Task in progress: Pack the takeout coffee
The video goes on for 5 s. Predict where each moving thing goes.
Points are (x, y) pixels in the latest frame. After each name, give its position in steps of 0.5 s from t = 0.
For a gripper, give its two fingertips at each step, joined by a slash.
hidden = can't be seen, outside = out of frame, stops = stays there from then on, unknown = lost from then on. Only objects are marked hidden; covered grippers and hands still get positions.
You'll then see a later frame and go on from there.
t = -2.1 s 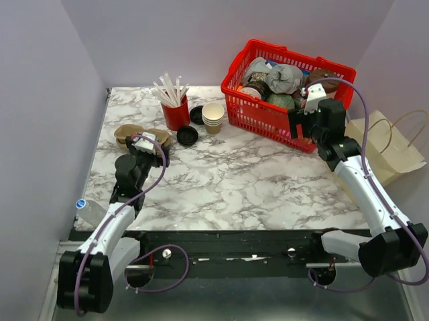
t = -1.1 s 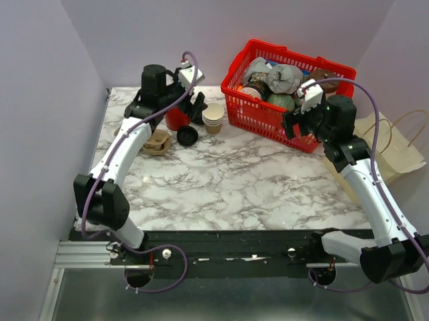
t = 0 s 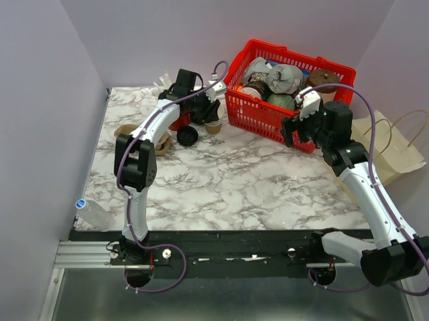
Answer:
brown paper cup: (213, 114) (213, 114) (212, 112) (212, 109) (211, 103) (208, 107) (217, 165) (223, 175) stops
robot's left gripper: (214, 112)/(219, 119) (216, 112)/(218, 117) (218, 114)/(218, 115) (218, 114)/(218, 114) (217, 102)/(217, 102) (211, 101)/(211, 101) (221, 171)/(221, 171) (229, 178)/(229, 178) (227, 181)/(227, 181) (221, 155)/(224, 169) (200, 128)/(200, 138)
robot's right gripper: (282, 130)/(303, 117) (281, 132)/(303, 120) (281, 132)/(303, 120) (280, 133)/(301, 121) (280, 133)/(301, 121) (280, 133)/(300, 121) (280, 135)/(301, 123) (279, 142)/(299, 130) (279, 147)/(298, 135) (275, 136)/(294, 124) (270, 125)/(289, 114)

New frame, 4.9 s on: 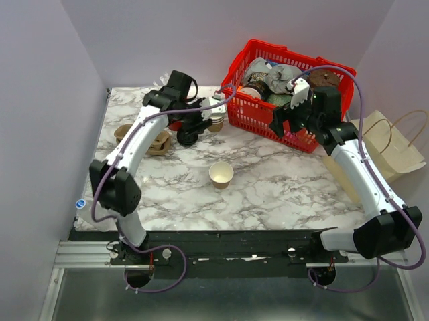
robot's left gripper: (202, 122)/(204, 133) (193, 136)/(192, 145) (190, 137)/(189, 145) (189, 138)/(188, 145) (189, 140)/(188, 142) (189, 139)/(188, 142) (188, 139)/(188, 141) (188, 141)/(188, 141) (189, 131)/(189, 131) (189, 144)/(190, 152) (189, 128)/(193, 135)
robot's right gripper: (270, 124)/(290, 113) (271, 130)/(290, 118) (271, 130)/(291, 118) (272, 134)/(291, 123) stops

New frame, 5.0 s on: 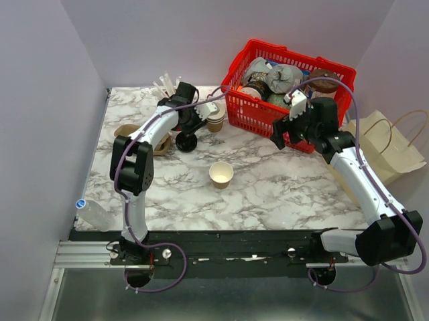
black plastic lid: (186, 140) (186, 140) (186, 140) (186, 140) (186, 140) (187, 138) (196, 133) (215, 134) (223, 134) (225, 134) (225, 131)
robot's left gripper: (189, 128)/(193, 135) (174, 128)/(181, 132) (174, 132)/(181, 136) (178, 134)/(182, 136) (179, 135)/(181, 136) (180, 136)/(180, 136) (191, 130)/(191, 130) (215, 126)/(215, 126) (221, 122)/(221, 122) (224, 125)/(224, 125) (223, 119)/(223, 119)
robot's right gripper: (272, 137)/(290, 125) (272, 137)/(290, 125) (272, 137)/(290, 125) (272, 137)/(290, 125) (272, 137)/(290, 125) (272, 137)/(290, 125) (263, 130)/(277, 113) (255, 124)/(259, 105) (247, 134)/(248, 112) (238, 124)/(241, 113) (232, 127)/(234, 117)

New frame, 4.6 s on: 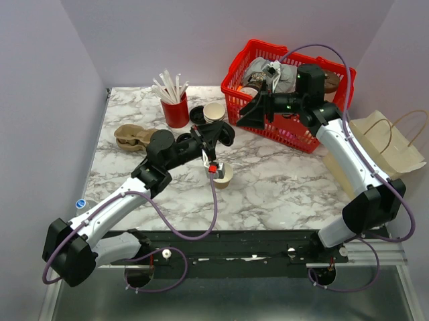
black plastic lid: (225, 134) (225, 130) (225, 128) (226, 126) (228, 140) (227, 166) (222, 169) stops
robot's left gripper: (224, 124)/(224, 124) (223, 117)/(223, 117) (222, 115)/(222, 115) (218, 107)/(222, 123) (165, 105)/(187, 124) (169, 123)/(189, 136) (171, 126)/(190, 138) (171, 128)/(191, 141) (177, 134)/(195, 145) (201, 148)/(216, 156) (208, 159)/(220, 166)
robot's right gripper: (236, 123)/(239, 113) (230, 128)/(233, 118) (227, 127)/(228, 122) (227, 124)/(228, 120) (233, 151)/(234, 144) (235, 171)/(233, 165) (228, 175)/(226, 169) (231, 183)/(226, 173) (235, 187)/(226, 167) (249, 177)/(255, 153) (238, 179)/(240, 161)

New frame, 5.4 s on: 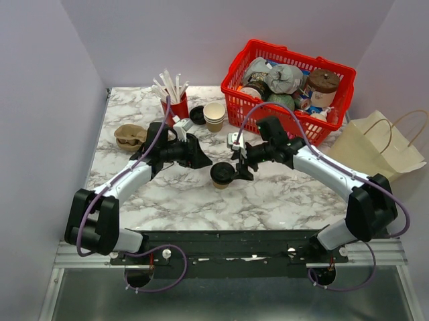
robot's left gripper: (202, 159)/(213, 162) (201, 161)/(211, 161) (201, 161)/(210, 160) (201, 161)/(211, 160) (201, 162)/(210, 161) (201, 165)/(210, 164) (202, 169)/(211, 168) stops
robot's right gripper: (231, 178)/(231, 160) (227, 181)/(223, 162) (224, 178)/(221, 159) (223, 178)/(220, 160) (222, 180)/(219, 164) (222, 181)/(219, 164) (221, 179)/(220, 161) (220, 180)/(218, 163) stops

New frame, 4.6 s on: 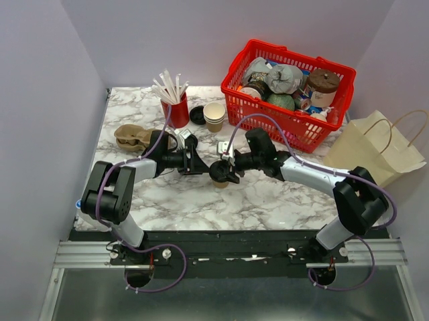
robot's left gripper: (203, 172)/(211, 170) (203, 169)/(211, 168) (202, 164)/(210, 164) (204, 167)/(211, 167) (204, 166)/(211, 167) (205, 164)/(212, 164) (207, 162)/(214, 161) (213, 164)/(219, 164) stops
robot's right gripper: (219, 179)/(219, 164) (216, 178)/(219, 164) (213, 173)/(219, 160) (213, 178)/(220, 160) (225, 171)/(234, 156) (231, 179)/(239, 169) (228, 178)/(235, 168) (227, 178)/(234, 169) (225, 178)/(233, 172) (225, 179)/(234, 177) (225, 179)/(235, 180)

